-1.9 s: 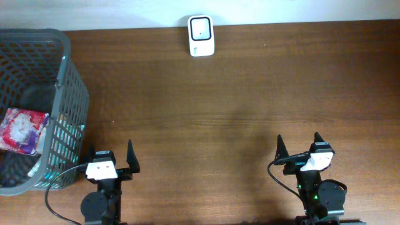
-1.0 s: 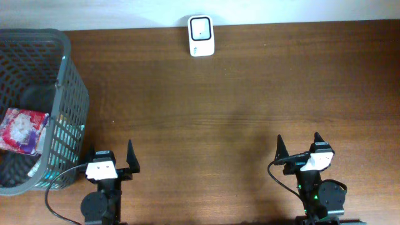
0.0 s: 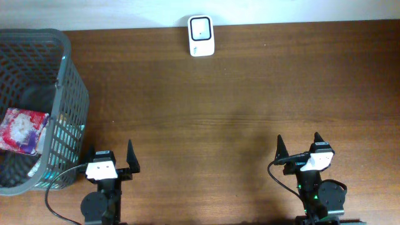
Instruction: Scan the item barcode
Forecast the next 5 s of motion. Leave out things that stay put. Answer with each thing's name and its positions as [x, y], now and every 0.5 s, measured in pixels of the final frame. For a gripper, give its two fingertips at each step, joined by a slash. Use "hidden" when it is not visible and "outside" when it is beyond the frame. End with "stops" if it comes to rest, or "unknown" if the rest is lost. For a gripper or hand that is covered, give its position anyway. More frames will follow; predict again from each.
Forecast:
red and purple soft pack: [23, 131] [23, 131] [23, 131] [23, 131] [23, 131] [23, 131] [15, 125] [6, 117] [89, 63] [205, 91] [226, 107]
small orange tissue pack: [38, 139] [38, 139] hidden [38, 139] hidden hidden hidden [35, 138] [31, 138] stops
robot's left gripper: [94, 145]/[128, 141] [94, 145]/[128, 141] [67, 104]/[120, 115] [12, 52]/[58, 39] [26, 121]/[43, 103] [24, 130]/[37, 113] [31, 123]/[45, 107] [38, 129]/[38, 129] [27, 47]/[27, 46] [215, 89]/[215, 89] [118, 36]/[150, 25]

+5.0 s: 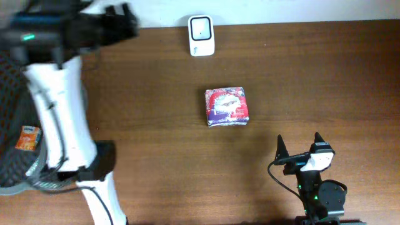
red and purple soft pack: [226, 107] [226, 107] [226, 107] [226, 107] [226, 107] [226, 107] [226, 107] [226, 107] [226, 107] [253, 107] [261, 107]
white tube with gold cap: [46, 150] [46, 150] [46, 150] [19, 103] [44, 142] [44, 142] [66, 105] [103, 43] [181, 95] [225, 108] [233, 109]
mint green wipes pouch: hidden [64, 139] [64, 145] [33, 92] [61, 144] [61, 144] [62, 138] [64, 129] stops
small orange tissue pack: [28, 138] [28, 138] hidden [28, 138] [28, 138] hidden hidden hidden [20, 144] stops
robot's left gripper: [118, 36]/[150, 25] [3, 111]/[30, 94] [48, 145]/[66, 136] [16, 91]/[17, 91] [41, 130]/[41, 130] [38, 141]/[46, 136] [20, 98]/[20, 98] [90, 32]/[90, 32] [196, 89]/[196, 89] [232, 104]/[233, 104] [160, 44]/[193, 39]

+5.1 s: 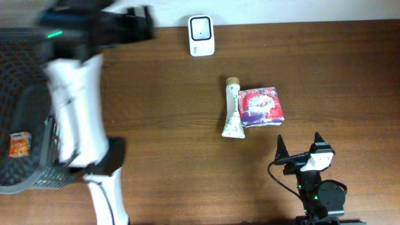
mint green wipes pouch: [64, 129] [64, 129] [53, 124] [68, 94] [155, 75] [214, 100] [217, 105] stops
small teal tissue pack: [55, 171] hidden hidden [55, 171] hidden [55, 171] [55, 171] [55, 171] [55, 171] [97, 122] [139, 72]
robot's left gripper: [120, 31]/[155, 23] outside/[29, 86] [58, 144]/[76, 127] [8, 79]/[9, 77] [173, 91]/[174, 91] [213, 111]/[220, 110] [121, 48]/[155, 40] [12, 145]/[31, 115] [45, 177]/[60, 149] [36, 131]/[36, 131] [95, 53]/[96, 53]

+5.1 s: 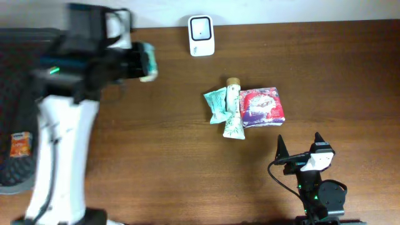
small teal tissue pack: [148, 62] [180, 95] [200, 116] stops
small orange tissue pack: [21, 144] [21, 144] [21, 144] hidden hidden hidden [17, 122] [102, 56] [167, 78] [180, 103] [182, 103]
robot's left gripper: [143, 57]/[143, 57] [188, 108]/[212, 108] [102, 33]/[139, 27] outside/[32, 80] [19, 155]/[45, 142] [22, 148]/[36, 142] [25, 121]/[25, 121] [86, 41]/[86, 41] [174, 84]/[174, 84] [176, 105]/[190, 104] [165, 73]/[169, 73]

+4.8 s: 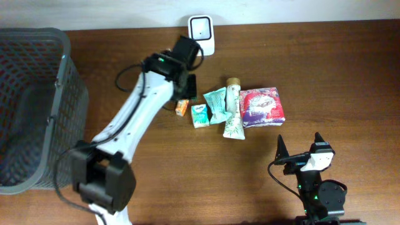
small orange tissue pack: [182, 103] [182, 103] [177, 104] [172, 104] [177, 108] [187, 113] stops
robot's left gripper: [172, 94]/[189, 92] [184, 83]/[185, 83] [171, 93]/[173, 93] [166, 93]/[184, 92] [172, 104]/[173, 104] [195, 117]/[197, 117] [156, 94]/[188, 92] [133, 97]/[166, 92] stops
robot's right gripper: [281, 136]/[313, 133] [281, 136]/[313, 133] [281, 136]/[313, 133] [281, 136]/[313, 133] [281, 136]/[313, 133] [281, 136]/[313, 133] [281, 136]/[313, 133] [268, 157]/[296, 130] [298, 95]/[346, 78] [270, 86]/[301, 76] [274, 97]/[292, 100]

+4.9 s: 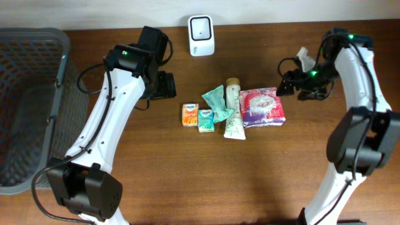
red and purple soft pack: [261, 107] [270, 104] [279, 101] [283, 100] [256, 105] [249, 99] [249, 99] [233, 86] [216, 72] [220, 70] [255, 85]
white tube with gold cap: [233, 109] [217, 112] [202, 115] [189, 118] stops
mint green wipes pouch: [217, 104] [202, 106] [187, 108] [175, 109] stops
small teal tissue pack: [206, 121] [192, 123] [177, 126] [166, 128] stops
small orange tissue pack: [190, 115] [176, 114] [162, 113] [151, 112] stops
robot's right gripper: [278, 93]/[297, 96] [269, 109]/[278, 111] [226, 118]/[226, 118] [299, 92]/[299, 92] [226, 103]/[253, 98] [274, 81]/[300, 86] [257, 92]/[270, 99] [244, 91]/[244, 91] [247, 54]/[247, 54] [221, 58]/[221, 58] [242, 72]/[243, 72]

